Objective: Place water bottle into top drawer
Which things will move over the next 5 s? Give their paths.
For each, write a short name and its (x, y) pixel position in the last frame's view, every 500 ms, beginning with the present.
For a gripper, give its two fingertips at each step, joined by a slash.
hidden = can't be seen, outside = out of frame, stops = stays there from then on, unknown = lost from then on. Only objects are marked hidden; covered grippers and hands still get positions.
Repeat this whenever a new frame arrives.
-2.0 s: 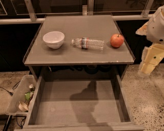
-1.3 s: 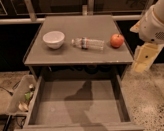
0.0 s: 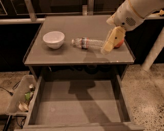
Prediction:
robot gripper: (107, 21)/(104, 53) (103, 22)/(99, 51) (98, 19)/(96, 50) (92, 18)/(94, 50) (89, 21)/(94, 52) (88, 25)/(92, 54) (87, 28)/(91, 54) (89, 29)/(92, 54) (91, 30)/(93, 54) (90, 34)/(92, 52) (89, 39)/(90, 48)

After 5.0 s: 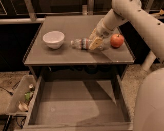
clear plastic water bottle: (88, 44) (87, 44) (87, 43) (87, 40) (89, 36) (95, 43) (102, 55) (102, 68) (101, 81) (99, 84) (97, 87)
robot gripper: (89, 39)/(90, 48) (89, 39)/(90, 48) (88, 37)/(90, 47) (89, 35)/(90, 45) (91, 30)/(93, 42) (97, 35)/(100, 49) (103, 46)/(107, 62) (103, 60)/(105, 76) (103, 74)/(103, 90) (101, 77)/(101, 92) (99, 81)/(98, 95)

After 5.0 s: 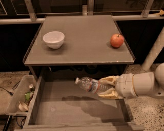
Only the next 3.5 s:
clear plastic water bottle: (97, 87) (95, 89) (93, 91) (90, 92) (88, 96) (86, 99) (86, 100) (85, 101)
robot gripper: (99, 81)/(98, 95) (98, 84)/(96, 96) (96, 86)/(93, 97) (93, 88)/(91, 98) (91, 91)/(89, 101) (89, 94)/(87, 104) (88, 95)/(87, 105) (91, 90)/(88, 112)

